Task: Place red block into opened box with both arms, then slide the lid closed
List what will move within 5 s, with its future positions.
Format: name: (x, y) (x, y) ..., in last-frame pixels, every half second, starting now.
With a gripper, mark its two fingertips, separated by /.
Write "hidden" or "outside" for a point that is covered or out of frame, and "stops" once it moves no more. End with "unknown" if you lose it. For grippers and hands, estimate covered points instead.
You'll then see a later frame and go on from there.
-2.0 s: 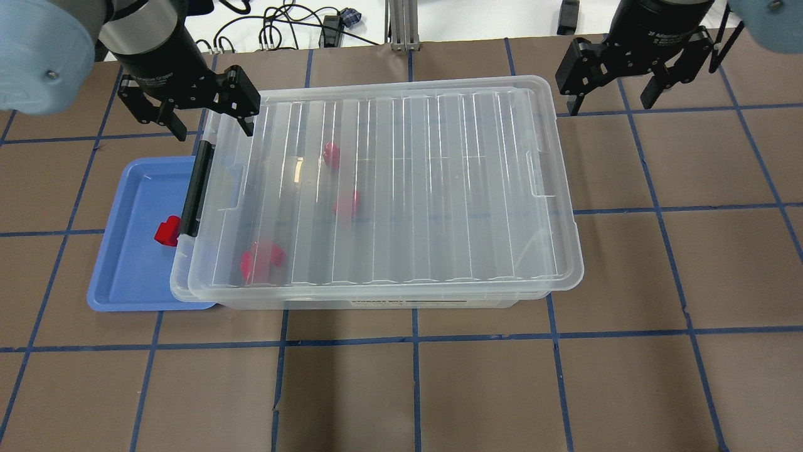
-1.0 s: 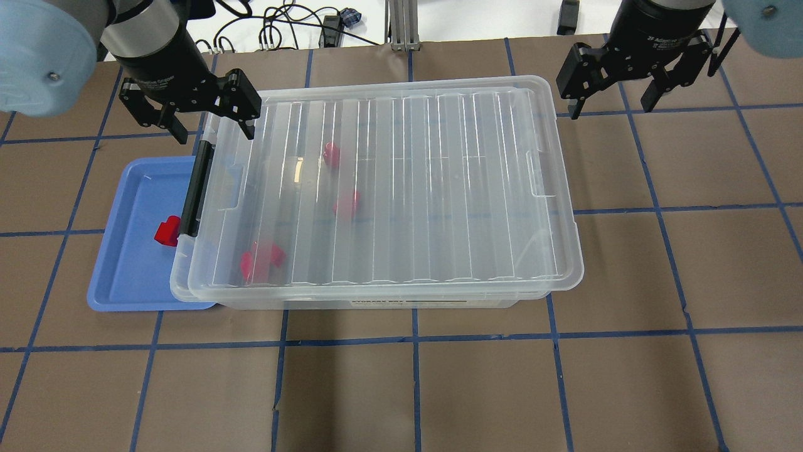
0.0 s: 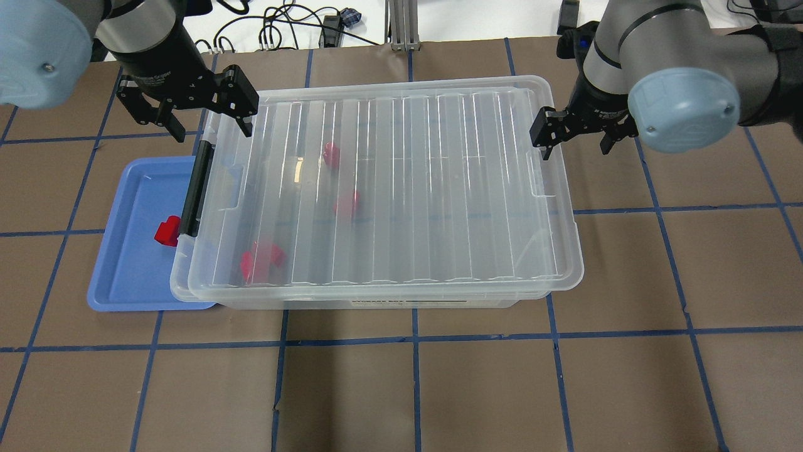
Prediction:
red block: (168, 231) (168, 231) (168, 231) (168, 231) (168, 231) (166, 230) (152, 195) (139, 155) (168, 140) (209, 158) (250, 178)
clear plastic lid: (384, 188) (399, 188) (414, 187) (448, 186) (474, 184) (491, 183) (497, 183) (498, 183) stops
robot's left gripper: (175, 142)/(236, 135) (115, 149)/(170, 141) (91, 181)/(138, 178) (119, 204)/(159, 206) (145, 230)/(181, 234) (160, 238)/(183, 239) (153, 205)/(168, 206) (135, 158)/(152, 160) (187, 150)/(207, 150) (231, 172)/(250, 170) (258, 190)/(275, 188)
robot's right gripper: (545, 157)/(598, 152) (550, 159)/(604, 154) (573, 162)/(629, 153) (611, 161)/(668, 152) (639, 161)/(698, 154) (657, 164)/(717, 160) (661, 164)/(721, 160) (665, 165)/(726, 161) (669, 167)/(729, 162) (675, 147)/(740, 142) (641, 126)/(710, 126)

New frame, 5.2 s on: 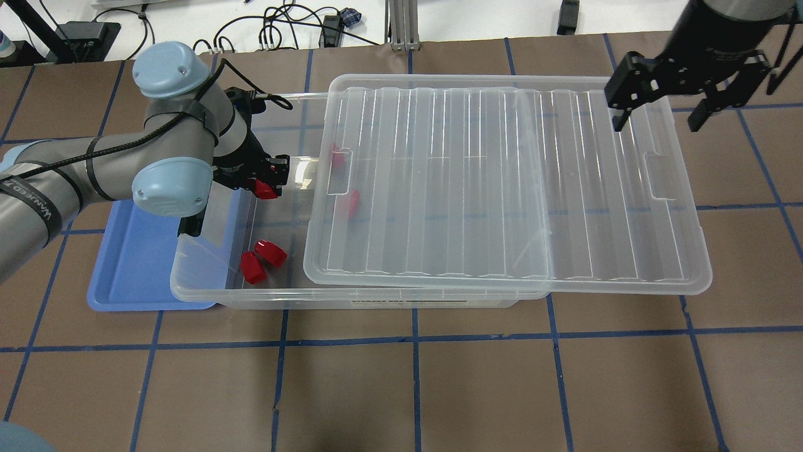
red block: (266, 186) (274, 198) (281, 217) stops
clear plastic lid: (503, 183) (503, 183) (503, 183) (503, 183) (503, 183) (503, 183) (503, 183) (503, 183) (503, 183) (482, 185) (460, 187)
robot's left gripper: (263, 194)/(279, 192) (269, 205)/(286, 204) (261, 204)/(294, 201) (248, 180)/(294, 176) (212, 156)/(266, 153) (172, 139)/(235, 136) (163, 137)/(228, 133) (162, 129)/(228, 126) (174, 130)/(238, 126) (168, 125)/(233, 120) (169, 126)/(234, 121)
robot's right gripper: (606, 124)/(676, 126) (568, 113)/(635, 119) (567, 114)/(635, 120) (572, 113)/(640, 118) (644, 111)/(715, 115) (736, 125)/outside (770, 164)/outside (736, 185)/(797, 188) (700, 181)/(757, 181) (672, 176)/(728, 173) (641, 172)/(694, 164)

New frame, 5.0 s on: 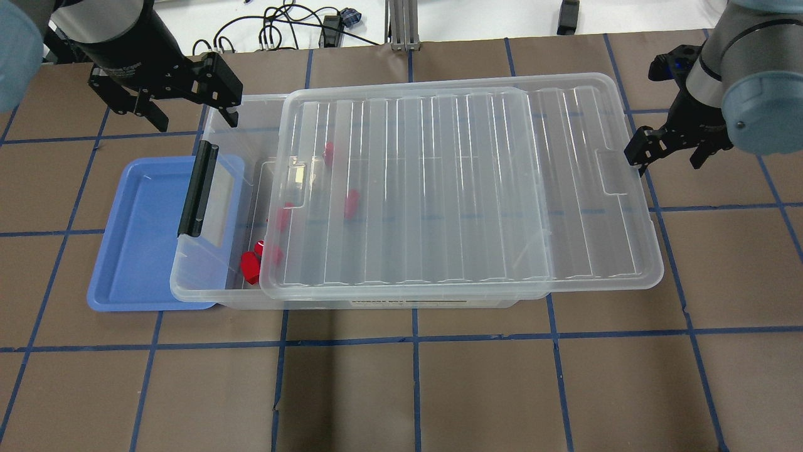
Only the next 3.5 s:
clear plastic lid: (458, 187) (435, 187) (409, 187) (390, 188) stops
robot's right gripper: (638, 171)/(692, 164) (616, 171)/(669, 163) (590, 172)/(643, 164) (574, 172)/(626, 164) (578, 154)/(633, 145) (594, 126)/(657, 116) (574, 129)/(640, 123) (569, 128)/(636, 128)

